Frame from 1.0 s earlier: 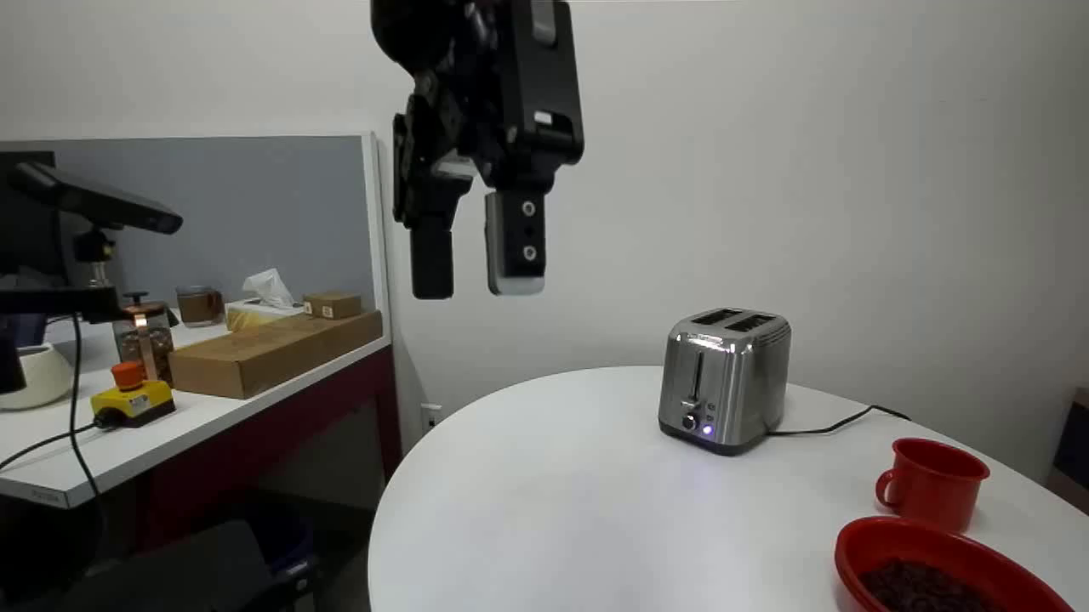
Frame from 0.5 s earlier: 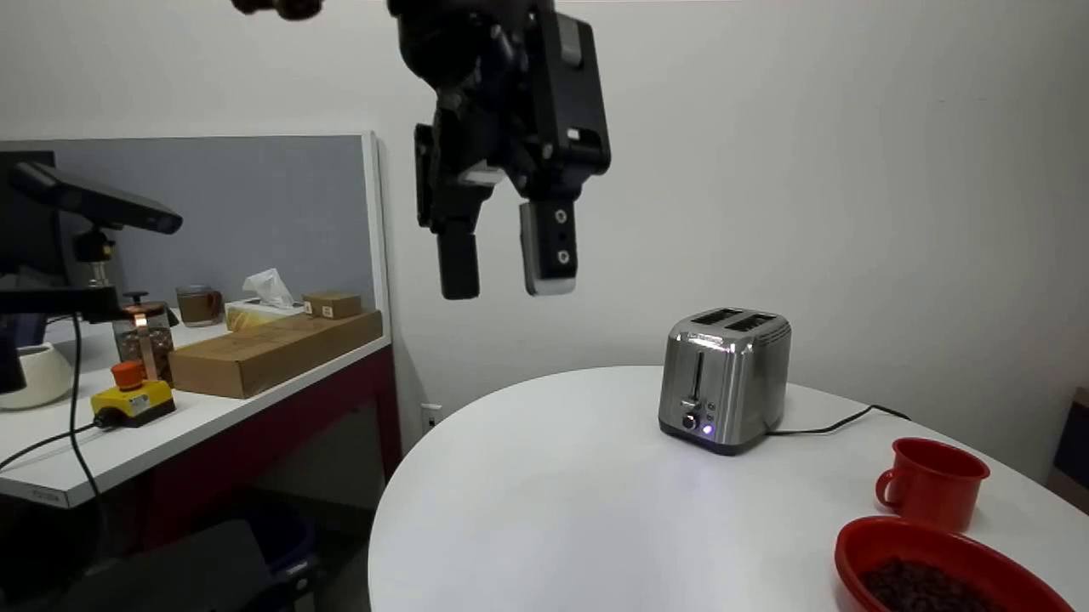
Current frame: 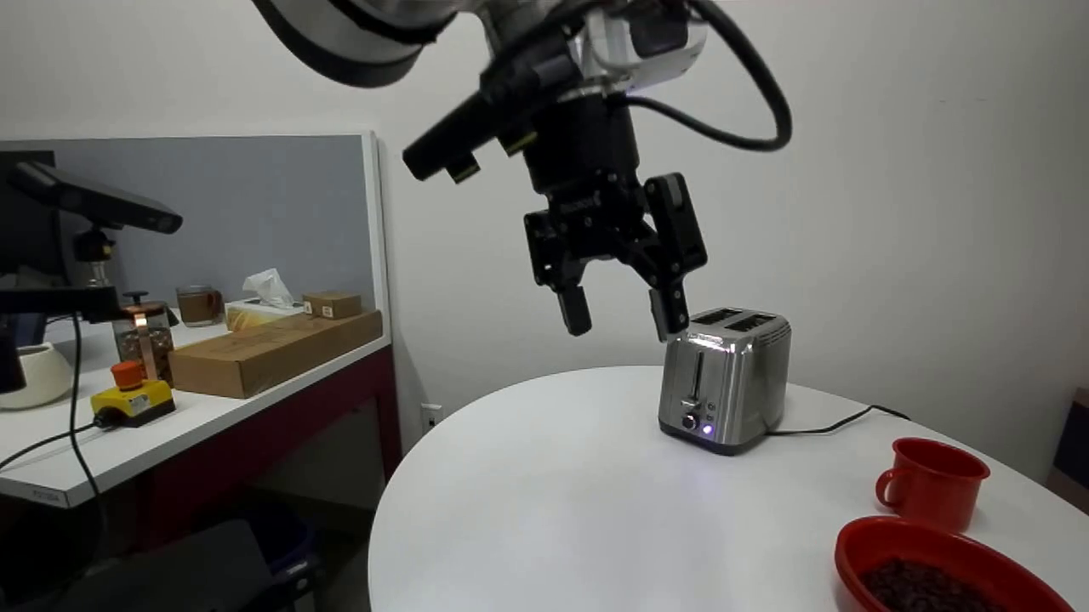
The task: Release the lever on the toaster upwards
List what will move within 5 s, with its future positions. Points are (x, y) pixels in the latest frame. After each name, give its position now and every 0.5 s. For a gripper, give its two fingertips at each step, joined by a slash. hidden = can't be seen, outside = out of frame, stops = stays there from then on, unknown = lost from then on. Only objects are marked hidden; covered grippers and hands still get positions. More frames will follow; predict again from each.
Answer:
gripper: (672, 339)/(587, 334) (727, 376)/(646, 370) (784, 397)/(706, 399) (770, 416)/(707, 412) (765, 446)/(708, 435) (742, 460)/(686, 447) (764, 448)/(701, 440) stops

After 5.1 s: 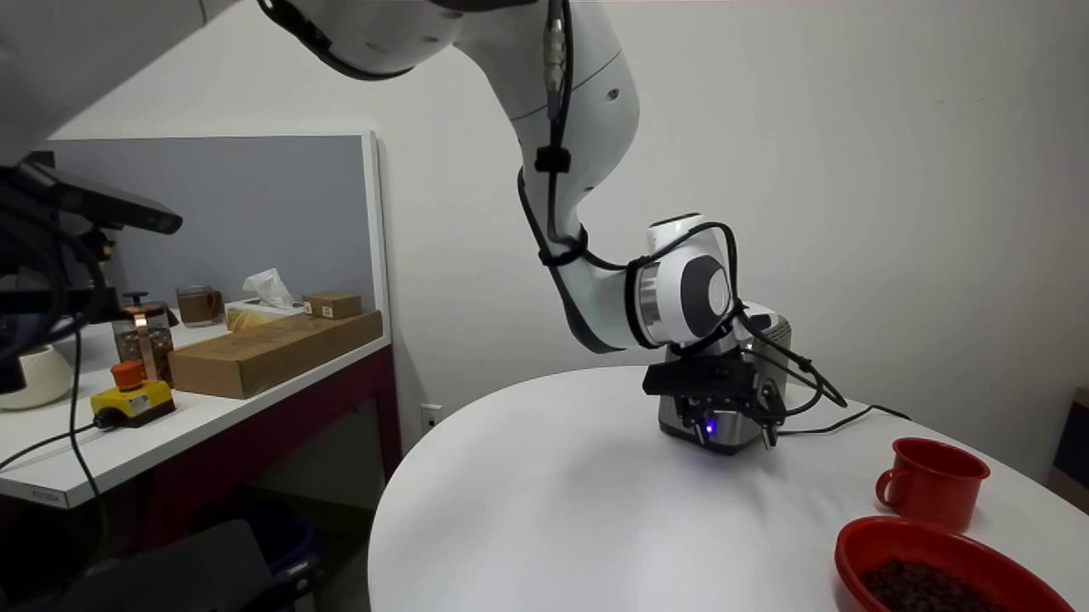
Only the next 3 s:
gripper: (767, 446)/(707, 441) (768, 447)/(709, 442) (770, 439)/(712, 435) (771, 427)/(713, 422) (742, 430)/(684, 415) (713, 382)/(648, 362) (652, 360)/(581, 342)

